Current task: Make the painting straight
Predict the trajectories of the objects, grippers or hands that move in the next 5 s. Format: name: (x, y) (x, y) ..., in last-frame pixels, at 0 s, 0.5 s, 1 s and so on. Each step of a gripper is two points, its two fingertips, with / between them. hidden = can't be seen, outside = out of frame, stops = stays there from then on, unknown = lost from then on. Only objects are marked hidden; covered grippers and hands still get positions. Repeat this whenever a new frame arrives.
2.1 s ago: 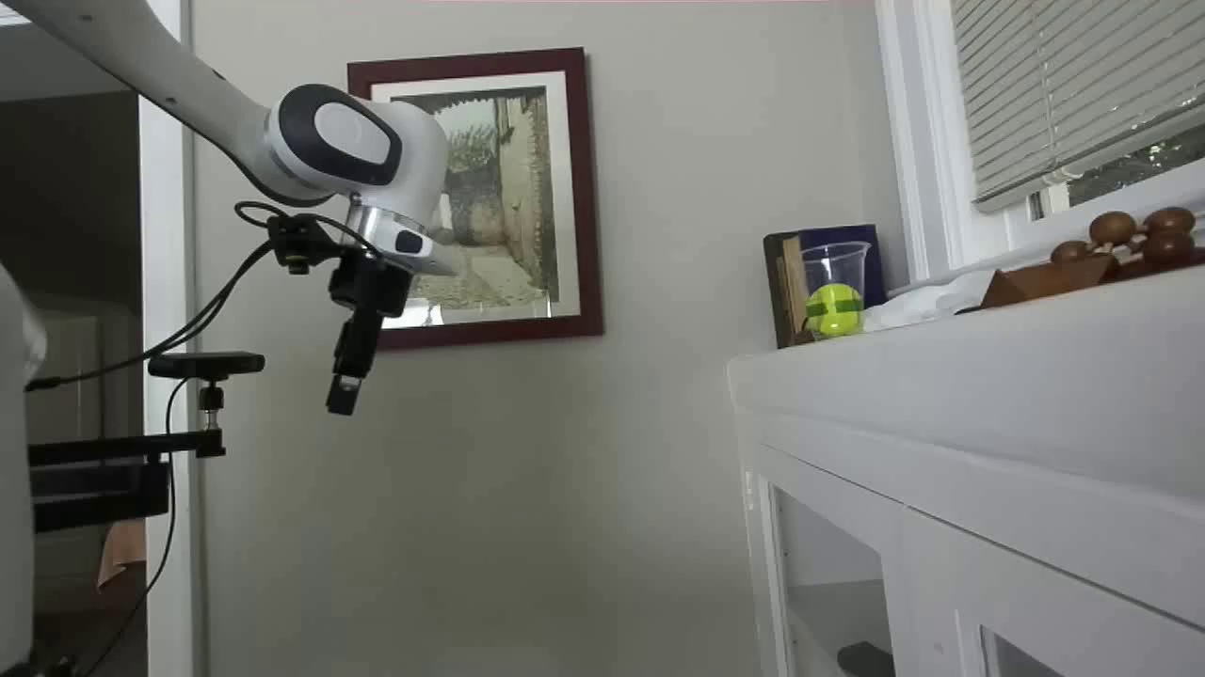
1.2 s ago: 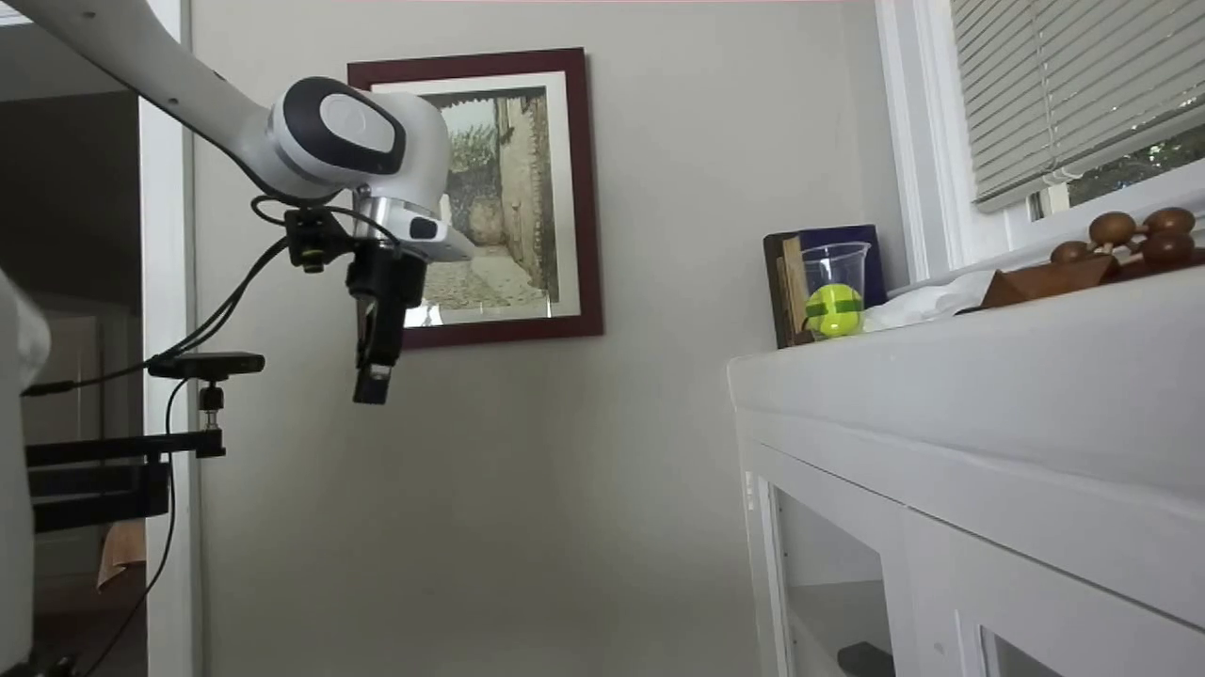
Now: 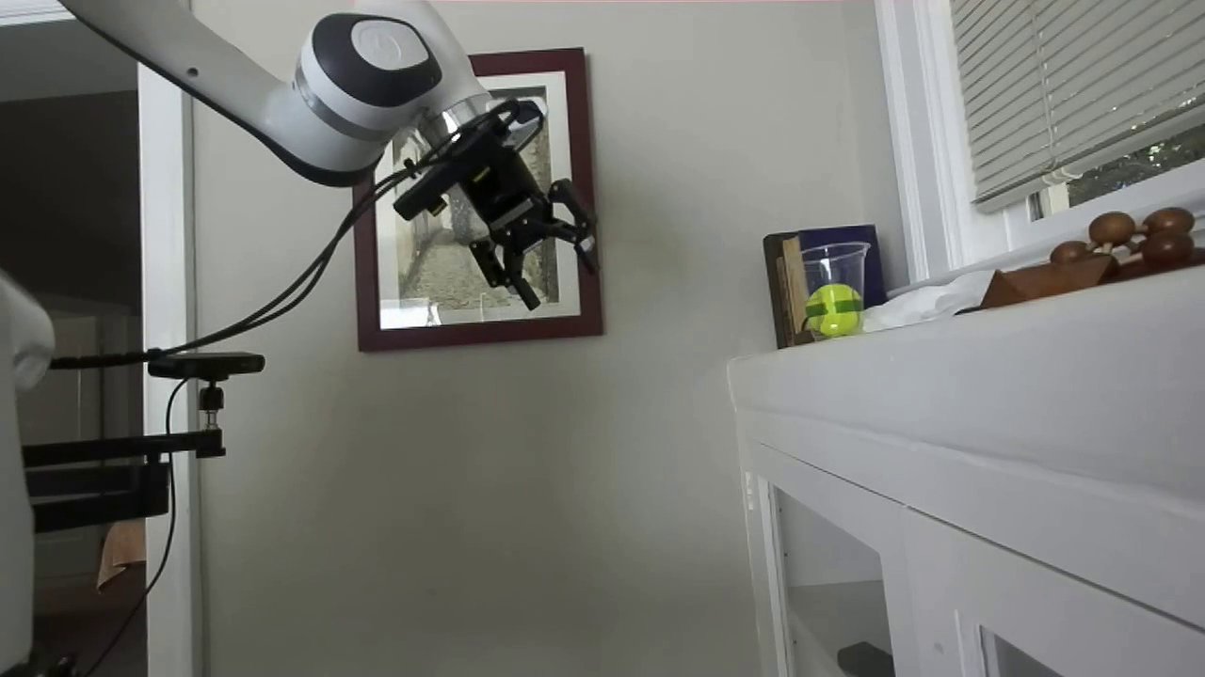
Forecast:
gripper: (594, 272)/(539, 305) (591, 279)/(533, 308) (599, 258)/(545, 291) (600, 239)/(554, 275) (579, 244)/(533, 276) (569, 250)/(524, 280) (575, 257)/(535, 285) (587, 260)/(548, 286) (589, 270)/(550, 292) (590, 279)/(551, 298) (601, 275)/(562, 294)

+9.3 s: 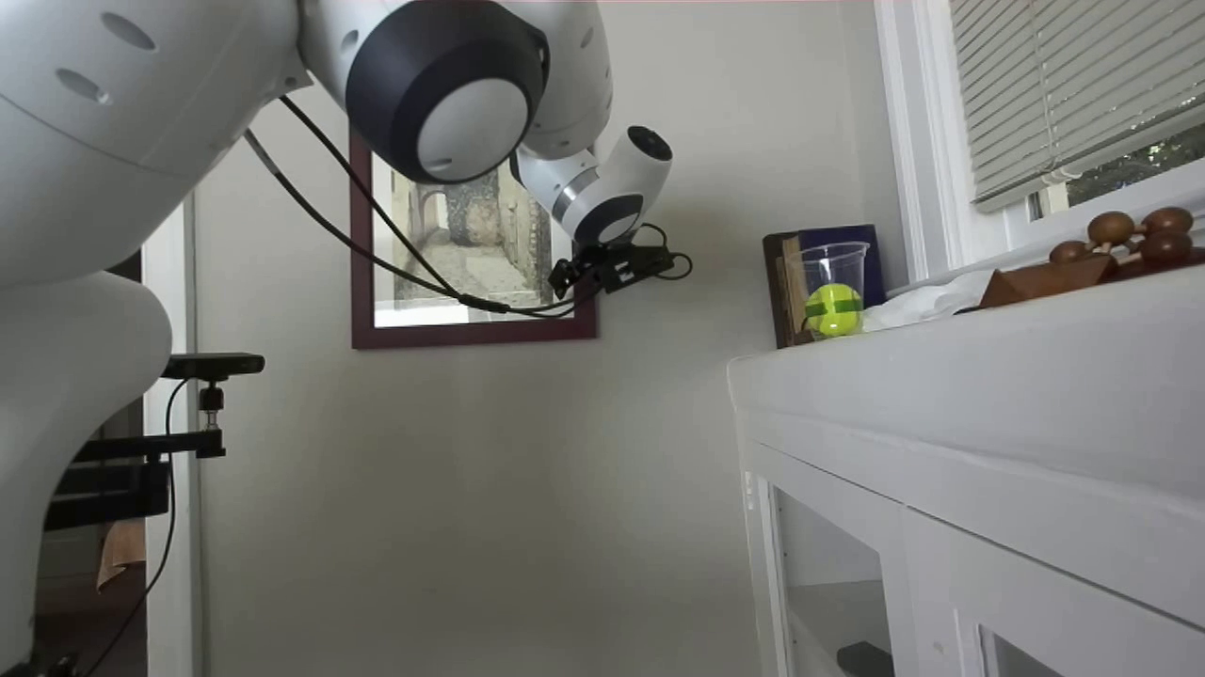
gripper: (594, 282)/(559, 296) (596, 282)/(560, 296) (611, 277)/(573, 291) (609, 277)/(569, 289) (600, 282)/(559, 292) (591, 288)/(548, 296) (585, 290)/(542, 298) (585, 290)/(542, 298) (591, 290)/(547, 299) (593, 286)/(549, 294) (549, 263)/(502, 268)

